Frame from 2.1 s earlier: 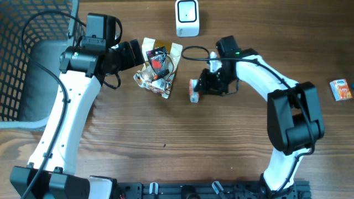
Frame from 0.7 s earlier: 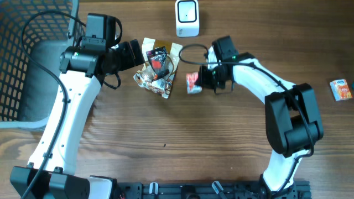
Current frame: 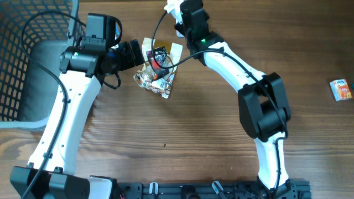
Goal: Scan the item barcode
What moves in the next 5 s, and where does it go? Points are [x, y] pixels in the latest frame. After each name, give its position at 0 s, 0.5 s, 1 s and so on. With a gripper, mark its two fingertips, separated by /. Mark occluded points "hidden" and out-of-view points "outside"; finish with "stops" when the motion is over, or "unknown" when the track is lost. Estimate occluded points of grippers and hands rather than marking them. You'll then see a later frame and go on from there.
small red tissue pack: hidden hidden hidden hidden hidden [337, 73] [337, 73] [336, 71] [333, 67] [330, 63] [329, 62]
robot's right gripper: [187, 8]/[188, 8] [187, 11]/[188, 10] [196, 5]/[197, 5] [213, 4]/[214, 3] [329, 49]/[330, 50] [325, 50]/[347, 66] [346, 65]/[346, 65] [351, 71]/[351, 71] [321, 66]/[321, 66] [217, 30]/[235, 37] [166, 50]/[188, 54]

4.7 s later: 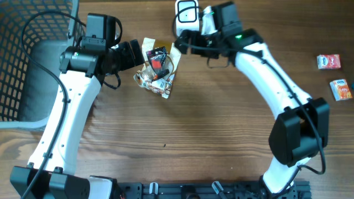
black and red packet: [158, 63] [158, 63] [158, 63] [157, 64] hidden [209, 68] [208, 70] [209, 49] [203, 24] [188, 8] hidden
white and brown snack pouch: [159, 67] [159, 67] [159, 67] [164, 67] [184, 68] [205, 69] [205, 70] stops
robot's left gripper: [111, 63]/[139, 54] [104, 63]/[131, 51] [94, 78]/[120, 63] [94, 84]/[120, 68] stops
robot's right gripper: [175, 45]/[197, 48] [165, 55]/[184, 59] [148, 67]/[165, 60] [152, 71]/[165, 66] [194, 71]/[201, 69] [206, 58]/[220, 57] [204, 72]/[209, 72] [205, 57]/[206, 58] [199, 33]/[200, 34] [186, 9]/[187, 10] [183, 15]/[185, 16]

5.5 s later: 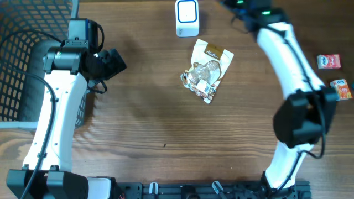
white and brown snack pouch: [207, 70] [207, 70] [207, 70] [208, 71] [210, 75] [213, 75] [218, 71] [209, 66] [173, 72] [152, 78] [152, 78]
robot's right gripper: outside [338, 68]/[339, 70] [314, 40]/[329, 59] [193, 61]/[215, 71] [212, 81]/[236, 88] [197, 96]/[221, 88] [212, 86]/[228, 80] [206, 71]/[213, 70] [165, 74]/[170, 76] [196, 87]/[210, 96] [149, 70]/[170, 63]

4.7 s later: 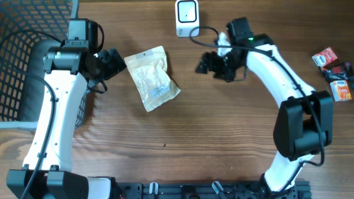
white and brown snack pouch: [152, 78] [152, 78] [153, 80] [170, 59] [187, 37] [204, 15] [264, 38] [325, 60] stops
robot's right gripper: [195, 71]/[212, 75] [149, 76]/[170, 70] [156, 81]/[161, 81] [185, 39]/[185, 39] [204, 12]/[204, 12] [221, 6]/[221, 7] [336, 52]/[336, 52] [341, 52]/[353, 64] [317, 41]/[337, 65] [247, 113]/[269, 129] [245, 101]/[266, 119]

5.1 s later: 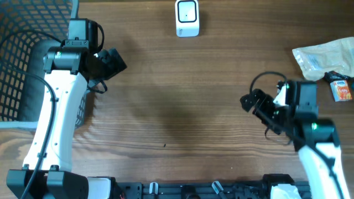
robot's left gripper: [94, 82]/[120, 65] [94, 82]/[120, 65] [94, 81]/[120, 65] [94, 81]/[120, 65] [94, 81]/[120, 65] [94, 81]/[120, 65] [94, 81]/[120, 65] [94, 81]/[120, 65] [90, 109]/[116, 96] [93, 124]/[119, 117] [97, 106]/[124, 105]
robot's right gripper: [242, 99]/[262, 114] [233, 114]/[251, 111] [241, 108]/[262, 103] [238, 108]/[264, 100] [245, 105]/[275, 98] [249, 103]/[280, 99] stops

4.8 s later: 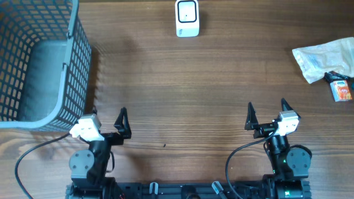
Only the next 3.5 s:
robot's left gripper: [96, 111]/[123, 108] [100, 105]/[128, 106] [89, 106]/[119, 105] [83, 108]/[113, 104] stops

